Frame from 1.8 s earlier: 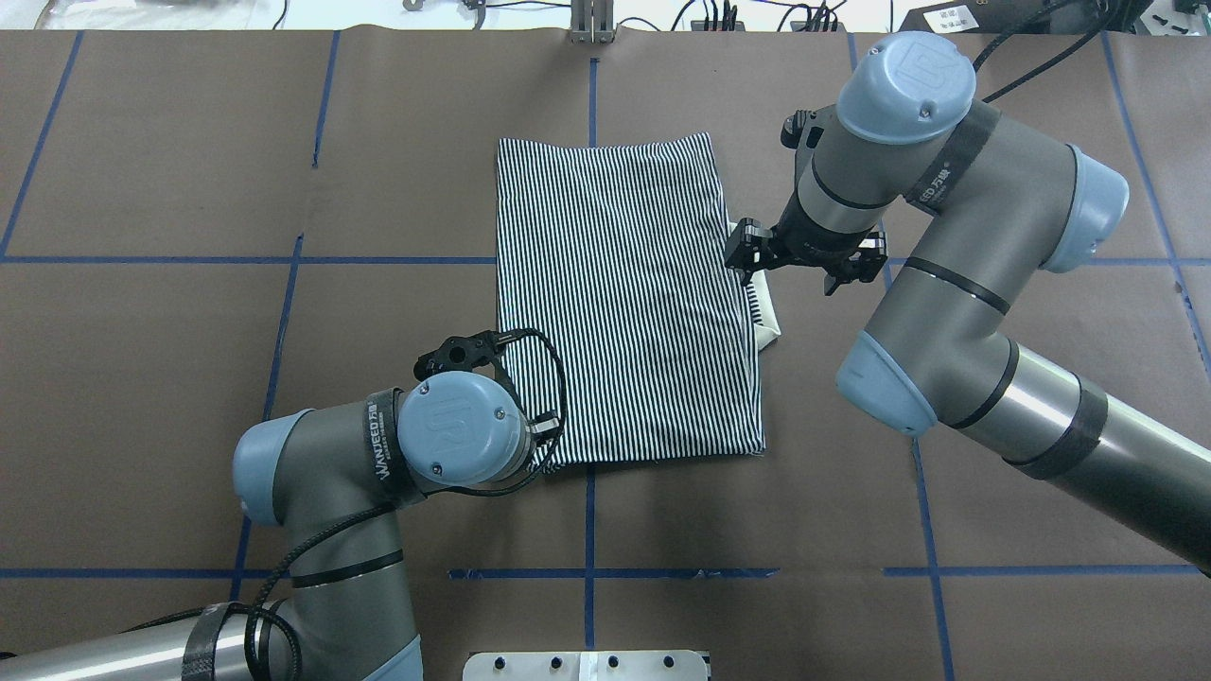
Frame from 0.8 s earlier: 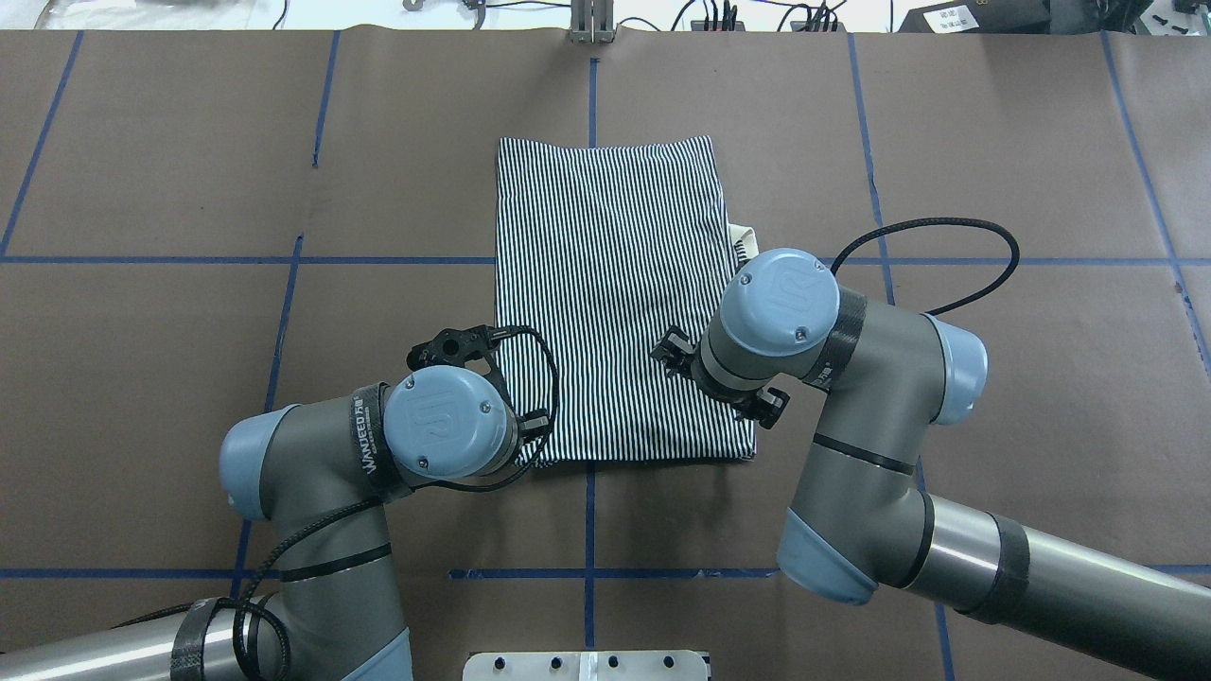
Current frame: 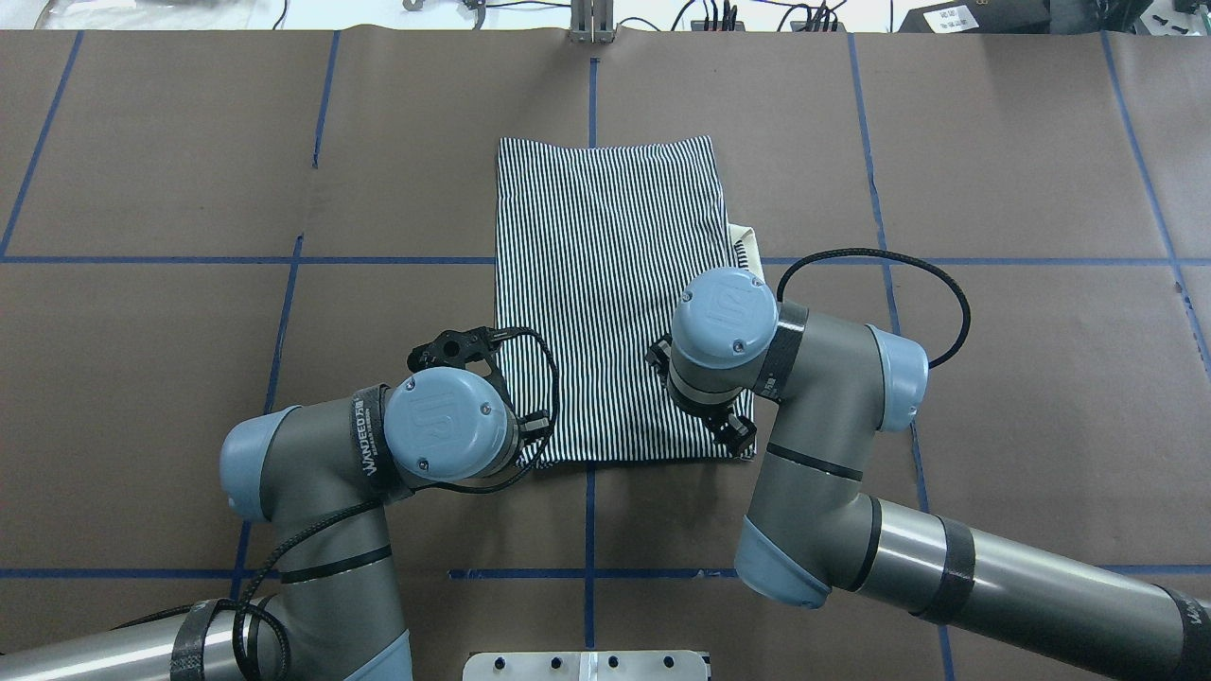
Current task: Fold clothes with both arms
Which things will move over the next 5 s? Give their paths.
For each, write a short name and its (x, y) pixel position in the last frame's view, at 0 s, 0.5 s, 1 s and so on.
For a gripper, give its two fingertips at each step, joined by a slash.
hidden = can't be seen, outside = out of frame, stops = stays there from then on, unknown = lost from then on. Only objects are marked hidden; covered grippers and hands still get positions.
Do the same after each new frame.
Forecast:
robot's right gripper: (671, 385)/(719, 436) (672, 396)/(719, 448) (674, 396)/(720, 447) (675, 403)/(705, 440) (686, 419)/(692, 426) (673, 401)/(709, 444) (674, 402)/(718, 454) (675, 405)/(716, 454) (675, 408)/(711, 451) (674, 408)/(705, 444) (686, 422)/(688, 425)

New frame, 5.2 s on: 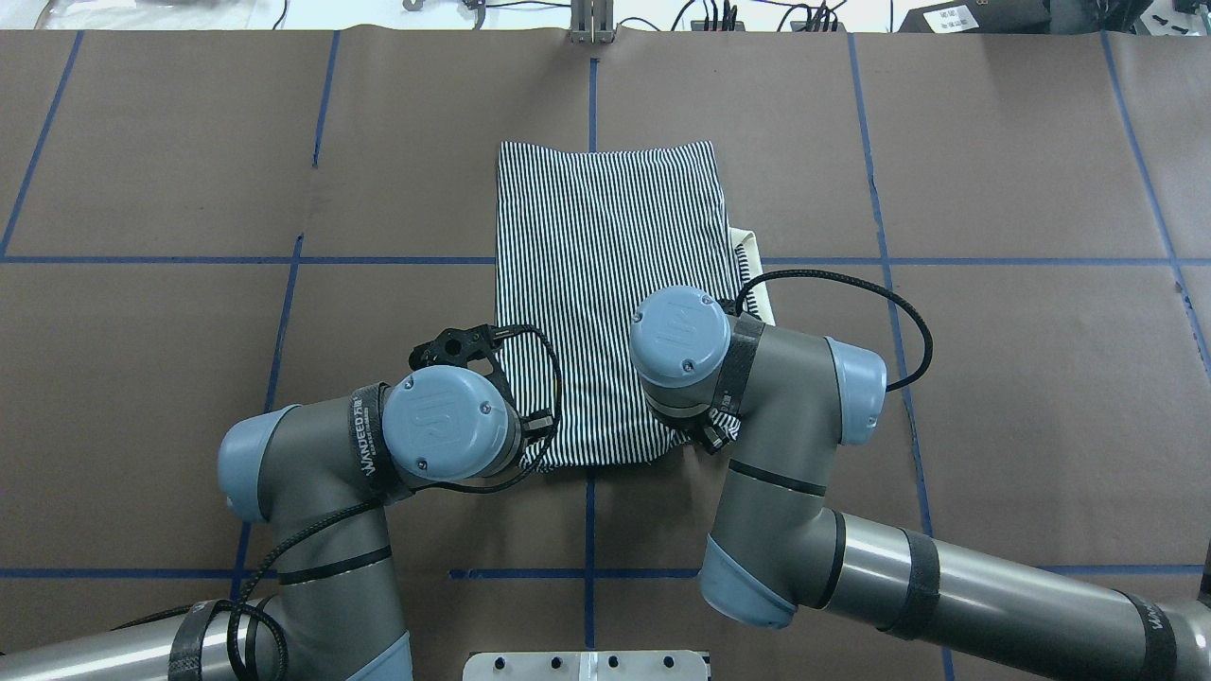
striped shirt: (624, 306) (614, 336) (604, 365) (598, 369) (600, 345) (603, 322) (606, 301) (609, 280) stops
robot's left gripper: (507, 444)/(508, 443) (511, 447)/(512, 447) (508, 507)/(510, 506) (500, 500)/(502, 500) (497, 442)/(498, 441) (481, 365)/(483, 364) (449, 236)/(459, 232) (404, 206)/(458, 186) (450, 241)/(514, 215) (523, 284)/(587, 262) (546, 287)/(609, 266)
robot's right gripper: (682, 419)/(684, 422) (682, 417)/(685, 420) (670, 471)/(673, 473) (658, 460)/(661, 463) (658, 401)/(661, 404) (649, 333)/(652, 335) (640, 203)/(650, 210) (654, 141)/(701, 171) (691, 97)/(752, 125) (709, 85)/(773, 110) (713, 85)/(776, 110)

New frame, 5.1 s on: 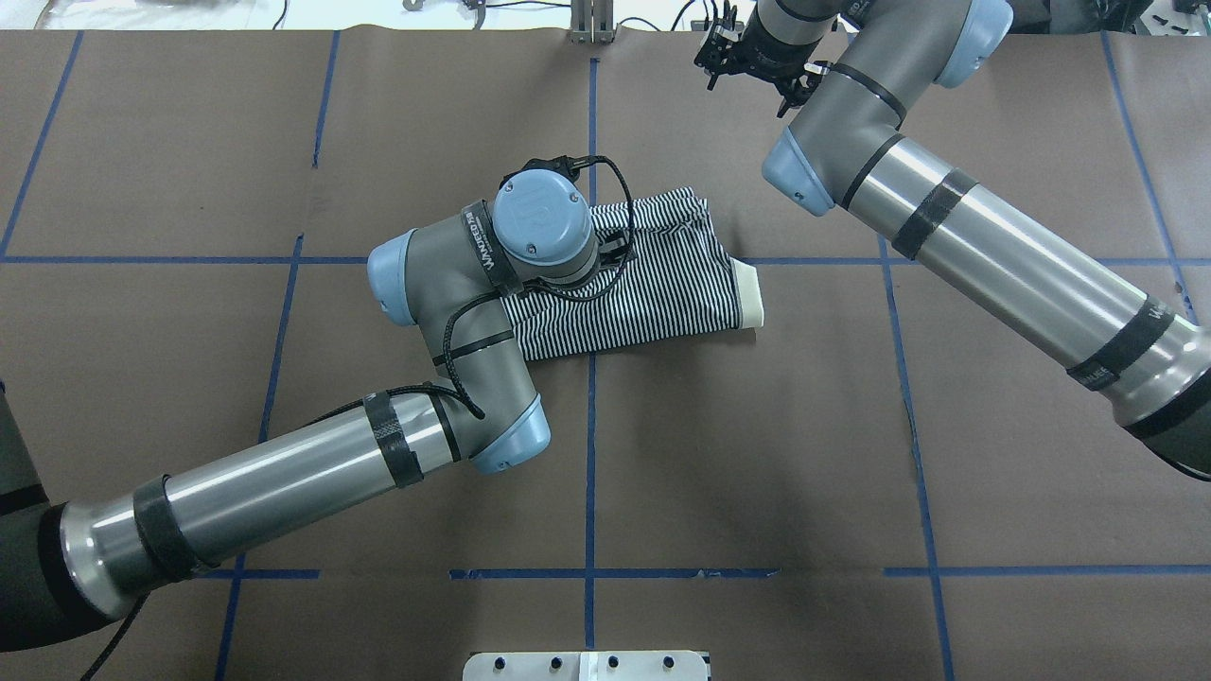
robot's left gripper: (548, 285)/(609, 264) (541, 247)/(602, 227) (508, 172)/(569, 155) (475, 111)/(537, 96) (319, 96)/(388, 91) (65, 70)/(144, 88) outside outside outside outside outside
robot's right gripper: (714, 85)/(777, 110) (717, 87)/(780, 112) (719, 86)/(782, 109) (736, 69)/(801, 92) (903, 74)/(974, 83) (1145, 143)/outside outside outside outside outside outside

